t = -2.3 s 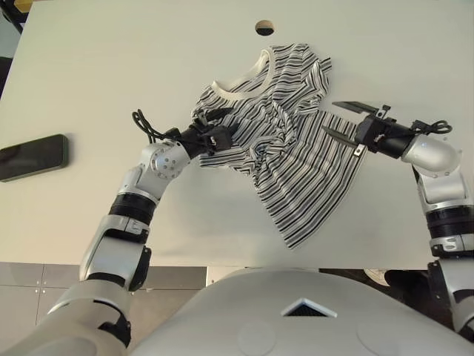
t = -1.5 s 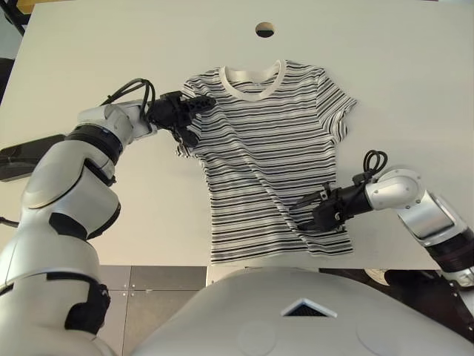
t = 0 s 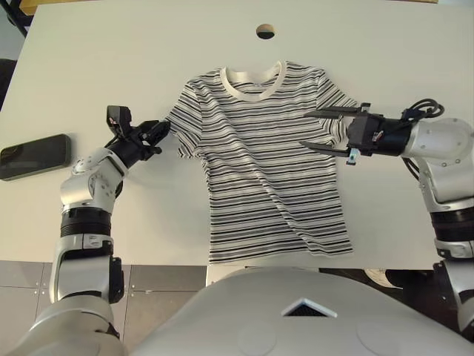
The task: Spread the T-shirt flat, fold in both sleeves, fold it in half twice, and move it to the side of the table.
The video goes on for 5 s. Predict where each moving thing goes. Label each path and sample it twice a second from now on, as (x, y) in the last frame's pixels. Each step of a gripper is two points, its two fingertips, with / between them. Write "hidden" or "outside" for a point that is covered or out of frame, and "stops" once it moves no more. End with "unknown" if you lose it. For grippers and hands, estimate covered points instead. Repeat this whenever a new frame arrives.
left gripper: (168, 122)/(170, 125) (176, 109)/(178, 112) (184, 96)/(186, 99) (213, 94)/(215, 97) (242, 92)/(244, 95) (240, 84)/(246, 85) (238, 82)/(244, 82) (238, 84)/(244, 85) (239, 87)/(245, 87) stops
right gripper: (304, 115)/(299, 142) (306, 114)/(301, 141) (309, 113)/(304, 139) (339, 89)/(329, 111) (370, 65)/(355, 83) (361, 88)/(348, 102) (353, 97)/(344, 107) (337, 96)/(332, 103) (318, 93)/(316, 99) (302, 93)/(301, 98) (293, 94)/(289, 103)

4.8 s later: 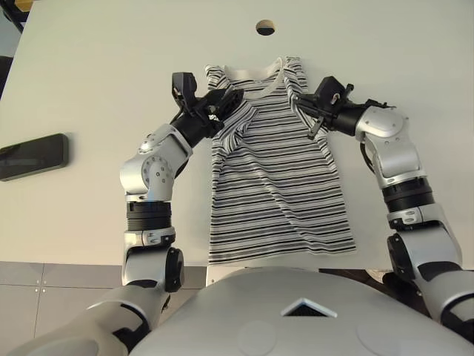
black and white striped T-shirt: (274, 164) (274, 164) (274, 164) (274, 164) (274, 164) (274, 164) (274, 164) (278, 181) (279, 169) (277, 148) (277, 135)
left gripper: (238, 90)/(244, 90) (240, 90)/(245, 90) (210, 109)/(226, 140) (201, 209)/(194, 228) (214, 221)/(208, 234) (227, 232)/(222, 240) (239, 244)/(236, 246) (228, 234)/(227, 239) (221, 173)/(222, 178) (220, 112)/(223, 116) (215, 83)/(219, 87)
right gripper: (295, 95)/(293, 100) (291, 93)/(284, 107) (337, 133)/(332, 151) (361, 216)/(364, 229) (352, 219)/(355, 229) (344, 221)/(347, 229) (335, 224)/(338, 228) (348, 239)/(349, 243) (346, 190)/(347, 196) (340, 130)/(339, 135) (337, 90)/(334, 95)

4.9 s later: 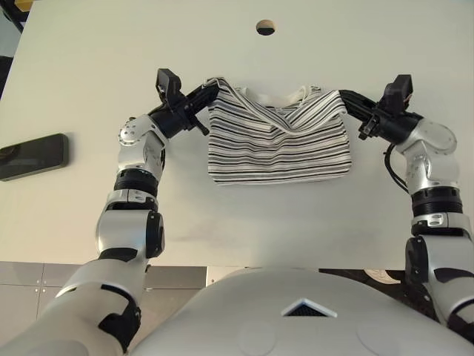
black and white striped T-shirt: (277, 135) (276, 134) (276, 134) (275, 134) (273, 134) (272, 134) (267, 142) (268, 135) (266, 142) (268, 142) (272, 144)
left gripper: (217, 83)/(220, 87) (207, 84)/(215, 87) (215, 51)/(231, 71) (226, 61)/(241, 86) (239, 99)/(247, 122) (252, 137)/(253, 158) (257, 156)/(253, 174) (253, 124)/(248, 128) (244, 79)/(238, 85) (248, 107)/(242, 112) (251, 129)/(245, 134)
right gripper: (337, 91)/(335, 96) (336, 83)/(328, 88) (325, 69)/(313, 86) (321, 69)/(309, 91) (322, 78)/(312, 99) (323, 87)/(314, 107) (313, 125)/(310, 135) (300, 156)/(303, 173) (285, 170)/(290, 193) (283, 148)/(284, 169) (286, 131)/(284, 151)

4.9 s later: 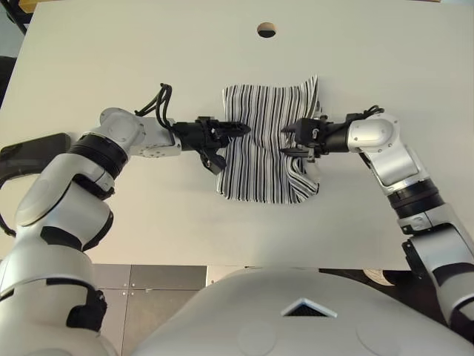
black and white striped T-shirt: (270, 143) (281, 146) (281, 146) (281, 146) (281, 146) (280, 146) (279, 146) (281, 170) (283, 179) (281, 174) (280, 167)
left gripper: (251, 129)/(245, 133) (250, 131)/(244, 135) (218, 145)/(219, 172) (233, 166)/(227, 188) (250, 172)/(245, 191) (252, 178)/(249, 191) (249, 180)/(248, 187) (241, 204)/(240, 210) (237, 205)/(236, 211) (237, 176)/(237, 183) (229, 150)/(231, 159)
right gripper: (281, 131)/(279, 151) (309, 133)/(304, 154) (356, 135)/(350, 158) (338, 165)/(339, 185) (318, 170)/(322, 189) (306, 172)/(310, 186) (303, 178)/(306, 185) (317, 203)/(318, 212) (330, 201)/(328, 211) (329, 170)/(323, 182) (325, 143)/(314, 160)

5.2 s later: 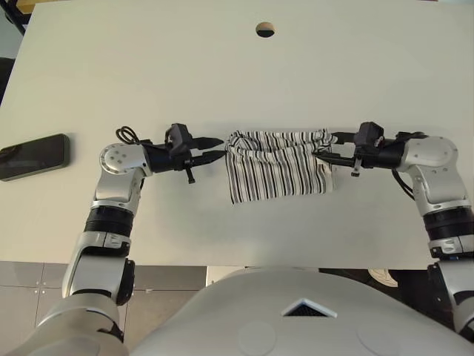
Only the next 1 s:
left gripper: (224, 141)/(227, 152) (168, 77)/(185, 83) (111, 13)/(143, 14)
right gripper: (324, 135)/(312, 154) (302, 141)/(295, 160) (280, 146)/(277, 166)

